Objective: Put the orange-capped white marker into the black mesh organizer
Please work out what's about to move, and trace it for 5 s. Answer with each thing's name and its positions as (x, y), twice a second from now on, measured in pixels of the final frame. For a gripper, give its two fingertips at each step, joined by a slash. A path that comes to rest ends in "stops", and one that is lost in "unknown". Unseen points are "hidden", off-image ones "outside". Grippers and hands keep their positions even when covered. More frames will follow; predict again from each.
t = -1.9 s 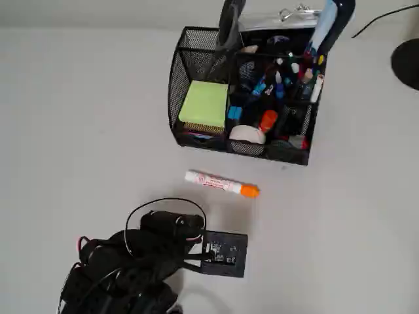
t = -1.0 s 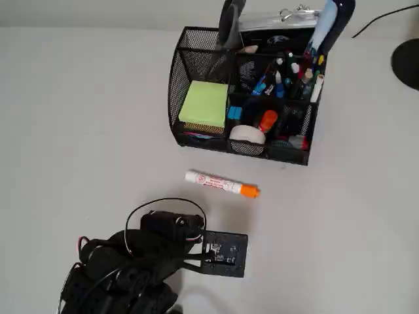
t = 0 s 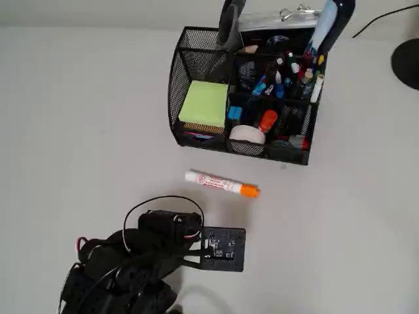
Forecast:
orange-capped white marker: (222, 184) (222, 184) (222, 184) (220, 187) (218, 192) (217, 164) (221, 111) (237, 83) (251, 62) (257, 64) (256, 71)
black robot gripper: (183, 235)/(183, 244) (196, 197)/(191, 216) (208, 167)/(200, 195) (219, 174)/(208, 198) (220, 186)/(213, 196) (221, 159)/(215, 171) (221, 103)/(225, 116) (233, 77)/(242, 87) (245, 57)/(257, 65) (250, 62)/(263, 68) (251, 67)/(264, 73)

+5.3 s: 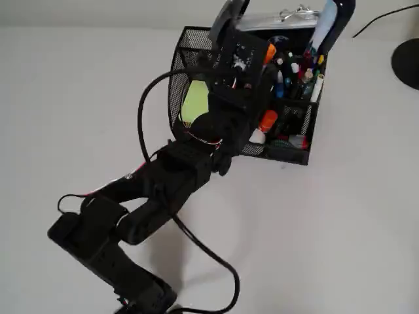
black robot gripper: (251, 69)/(265, 75) (242, 78)/(264, 94) (208, 174)/(210, 189) (186, 225)/(184, 235) (183, 237)/(182, 245) stops

